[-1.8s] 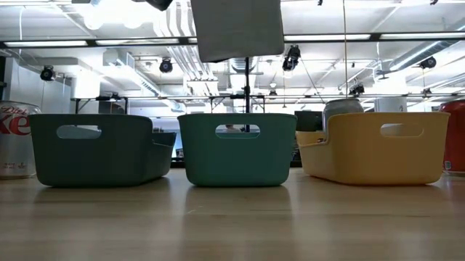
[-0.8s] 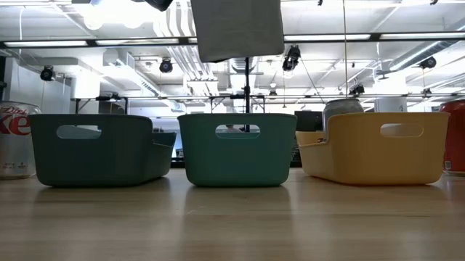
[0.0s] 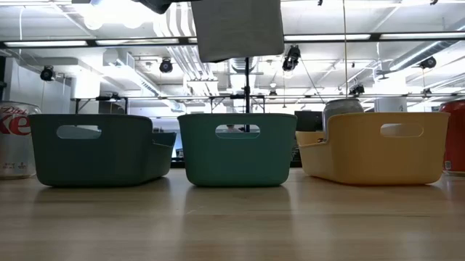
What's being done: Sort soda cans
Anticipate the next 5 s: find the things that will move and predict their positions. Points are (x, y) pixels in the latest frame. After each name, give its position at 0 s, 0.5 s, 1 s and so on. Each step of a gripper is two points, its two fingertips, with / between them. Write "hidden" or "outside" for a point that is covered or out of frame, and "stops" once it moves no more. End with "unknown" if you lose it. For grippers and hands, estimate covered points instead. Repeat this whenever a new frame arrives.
left gripper: (161, 13)/(198, 1) (160, 14)/(199, 4) (161, 13)/(199, 3) (161, 13)/(199, 2) (160, 13)/(199, 3) (159, 15)/(199, 7) (156, 20)/(196, 12) (153, 25)/(193, 18) (152, 29)/(193, 22) (155, 31)/(197, 25) (158, 33)/(201, 27)

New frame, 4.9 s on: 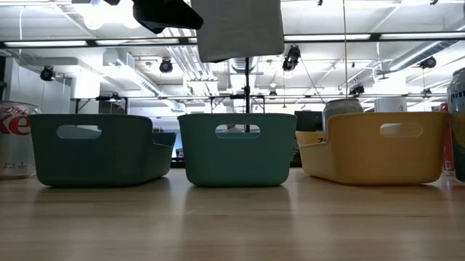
silver, blue and yellow Spindrift can: (461, 125) (461, 125) hidden (416, 33) (386, 69) (375, 96) (369, 119) (367, 126) (364, 130) stops
left gripper: (158, 33)/(201, 27) (158, 33)/(201, 27) (154, 34)/(196, 29) (150, 33)/(189, 28) (147, 34)/(183, 30) (145, 36)/(181, 32) stops
right gripper: outside outside outside outside (362, 59)/(404, 57) (356, 80)/(397, 75) (350, 105)/(390, 97) (346, 114)/(386, 106) (342, 119)/(383, 112) (343, 121)/(386, 115) (340, 119)/(387, 113)

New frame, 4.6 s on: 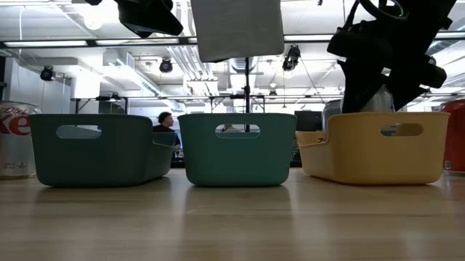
left gripper: (144, 37)/(179, 33) (143, 38)/(179, 35) outside outside outside outside outside (94, 7)/(105, 9) (24, 26)/(45, 39) outside outside
right gripper: (344, 122)/(388, 116) (339, 119)/(387, 112) (381, 67)/(413, 66) (423, 14)/(439, 19) outside outside outside outside (421, 8)/(434, 3) (401, 15)/(412, 19) (383, 18)/(392, 26)

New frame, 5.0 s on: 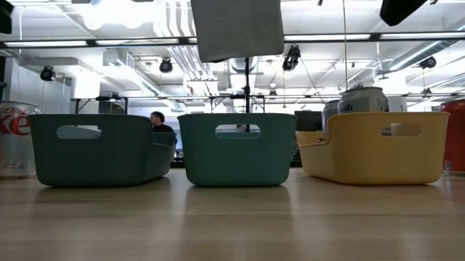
orange Fanta can: hidden hidden hidden (3, 139) (10, 139) (20, 139) (27, 138) (25, 138) (19, 139) stops
silver Diet Coke can: (15, 140) (15, 140) (15, 140) (24, 140) (37, 141) (45, 142) stops
left gripper: outside outside outside outside (0, 138)/(18, 139) (3, 130)/(30, 138) (7, 121)/(44, 137) (4, 117)/(45, 129) (1, 112)/(37, 123) (0, 113)/(35, 126) (0, 120)/(40, 133)
right gripper: (383, 18)/(392, 26) (387, 19)/(397, 27) (384, 11)/(395, 19) (385, 9)/(395, 17) (385, 6)/(395, 13) (385, 4)/(395, 11) (386, 3)/(395, 9) (387, 2)/(395, 8) (388, 1)/(394, 6) stops

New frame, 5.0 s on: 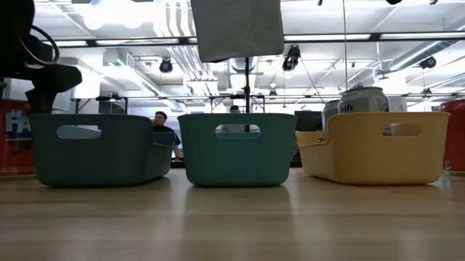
orange Fanta can: (16, 139) (25, 139) (35, 139) (39, 138) (31, 132) (58, 60) (94, 75) (125, 93) (132, 120) (131, 131) (130, 134)
left gripper: (0, 120)/(40, 133) (7, 124)/(48, 136) (15, 129)/(55, 138) (17, 130)/(58, 139) (13, 116)/(55, 129) (33, 46)/(81, 55) (72, 62)/(116, 70) (105, 80)/(146, 87) (111, 106)/(153, 114) (111, 118)/(152, 124) (109, 118)/(149, 125)

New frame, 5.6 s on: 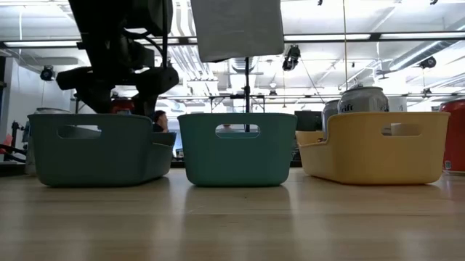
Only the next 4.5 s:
left gripper: (107, 119)/(146, 125) (124, 101)/(156, 104) (127, 54)/(157, 52) outside outside outside outside outside outside outside
right gripper: outside outside outside outside (410, 75)/(440, 79) (413, 83)/(444, 86) (437, 99)/(464, 103) (458, 109)/(464, 112) (450, 115)/(464, 117) (445, 119)/(464, 120)

